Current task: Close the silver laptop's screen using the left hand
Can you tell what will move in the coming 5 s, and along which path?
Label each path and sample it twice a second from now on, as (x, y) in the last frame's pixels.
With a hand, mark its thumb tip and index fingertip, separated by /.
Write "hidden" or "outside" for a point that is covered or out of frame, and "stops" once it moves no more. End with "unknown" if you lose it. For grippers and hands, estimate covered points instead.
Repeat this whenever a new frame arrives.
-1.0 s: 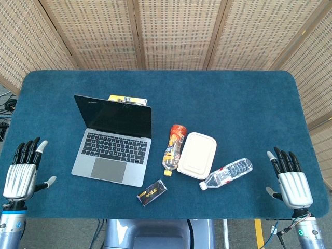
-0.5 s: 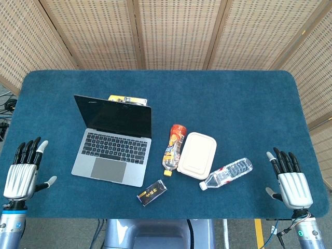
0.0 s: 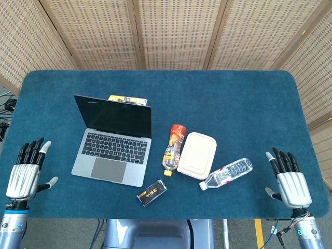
silver laptop: (114, 141) (114, 141) (114, 141) (114, 141) (114, 141) (114, 141) (113, 142) (113, 143) (112, 145) (112, 147) (112, 150)
left robot hand: (57, 178)/(50, 142) (63, 165)/(58, 132) (72, 142)/(78, 116) (87, 120)/(97, 98) (98, 112)/(107, 91) (99, 109)/(107, 90) (100, 110)/(108, 97) (99, 111)/(106, 101) (98, 113)/(105, 105) (97, 116)/(104, 110) (96, 120)/(103, 116)

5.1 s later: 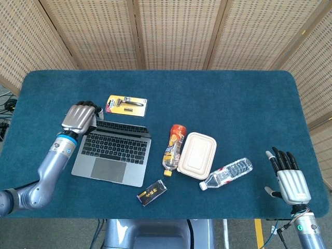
left robot hand: (95, 121)/(102, 118) (96, 128)/(102, 126) (95, 139)/(102, 137) (94, 153)/(101, 150) (95, 164)/(101, 161) (96, 171)/(102, 167) (98, 174)/(103, 169) (98, 175)/(104, 170) (96, 170)/(101, 155) (77, 172)/(84, 134) (59, 169)/(56, 140)

